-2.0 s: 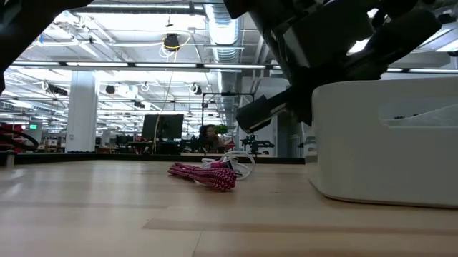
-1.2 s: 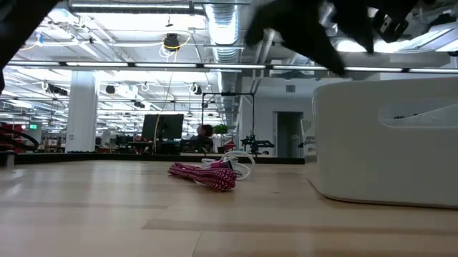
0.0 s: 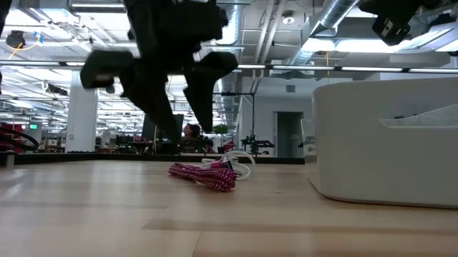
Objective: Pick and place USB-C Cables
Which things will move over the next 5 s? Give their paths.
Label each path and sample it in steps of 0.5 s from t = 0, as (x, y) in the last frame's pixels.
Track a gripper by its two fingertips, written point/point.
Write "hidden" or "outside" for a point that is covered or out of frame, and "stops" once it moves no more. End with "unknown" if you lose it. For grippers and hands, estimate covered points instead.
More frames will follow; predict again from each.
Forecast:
red braided cable: (205, 176) (209, 175) (212, 174) (215, 173) (217, 91) (230, 4) (238, 5) (240, 6) (240, 3) hidden hidden
robot's left gripper: (209, 134)/(179, 142) (211, 155)/(180, 164) (198, 177)/(187, 180) (196, 179)/(196, 179) (205, 103)/(205, 103) outside outside outside outside outside outside
robot's right gripper: outside/(362, 8) outside/(362, 8) outside/(362, 8) outside/(361, 6) outside/(360, 0) outside outside outside outside outside outside

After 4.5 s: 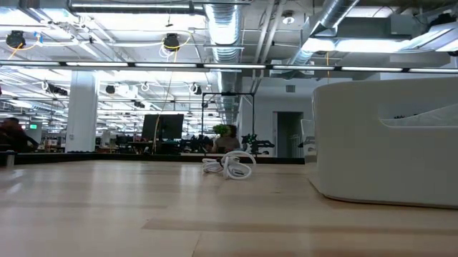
red braided cable: hidden hidden hidden (338, 14) (322, 12) (306, 10) (297, 9) (297, 9) (299, 13) (301, 16) (298, 22)
robot's right gripper: outside outside outside outside outside outside outside outside outside outside outside/(374, 2)

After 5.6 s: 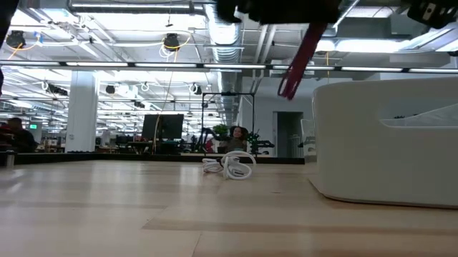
red braided cable: (311, 43) (346, 41) (384, 42) (393, 82) (368, 119) (361, 125) hidden hidden hidden hidden hidden
white plastic bin: (389, 143) (389, 143) (389, 143) (389, 143) (385, 143) (383, 143) (378, 142) stops
robot's left gripper: (339, 15)/(338, 15) (366, 27)/(365, 29) (403, 56)/(402, 57) (397, 109)/(396, 111) (357, 140)/(355, 142) (347, 160)/(345, 162) (365, 158)/(355, 164) (386, 126)/(360, 148) (302, 28)/(295, 30) (227, 120)/(210, 124) (237, 136)/(217, 142)

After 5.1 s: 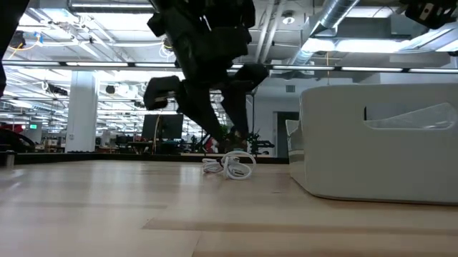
white coiled cable: (230, 166) (226, 166) (222, 166) (213, 160) (204, 154) (195, 160) (191, 168) (191, 168) (193, 160) (197, 146) hidden
robot's left gripper: (243, 137)/(223, 144) (240, 171)/(220, 178) (226, 179)/(223, 180) (243, 95)/(242, 96) (221, 106)/(220, 106) (201, 174)/(195, 176) (203, 113)/(183, 108) (145, 39)/(127, 26) (141, 20)/(125, 7) (148, 20)/(137, 11) (145, 6)/(136, 2)
robot's right gripper: outside/(403, 0) outside/(402, 2) outside/(403, 2) outside/(406, 1) outside/(392, 19) (340, 30)/(333, 50) (291, 35)/(286, 66) (208, 88)/(218, 103) (185, 163)/(201, 164) (202, 164)/(203, 164) (224, 43)/(225, 44)

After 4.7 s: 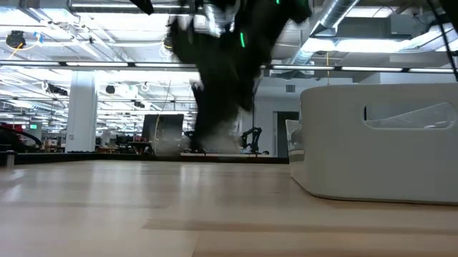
white coiled cable: (198, 141) hidden hidden (389, 18) hidden hidden hidden hidden hidden hidden hidden
robot's left gripper: (152, 15)/(144, 9) outside outside outside outside outside outside outside outside outside outside
robot's right gripper: (202, 135)/(202, 135) outside outside (377, 10)/(377, 13) outside outside outside outside outside outside outside

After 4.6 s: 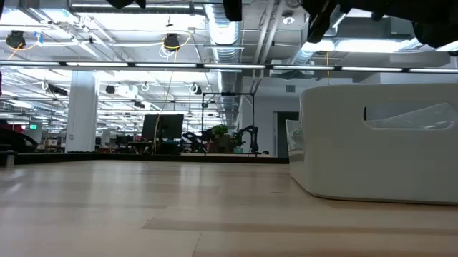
white coiled cable: hidden hidden (303, 34) (327, 58) (343, 96) hidden hidden hidden hidden hidden hidden
white plastic bin: (377, 143) (377, 143) (377, 143) (377, 143) (377, 143) (377, 143) (369, 143) (364, 143) (353, 143) stops
robot's left gripper: outside outside outside (345, 57)/(345, 57) (354, 121)/(353, 121) (332, 141)/(331, 142) (320, 165)/(319, 166) (326, 165)/(323, 167) (338, 149)/(311, 165) (337, 48)/(316, 60) outside

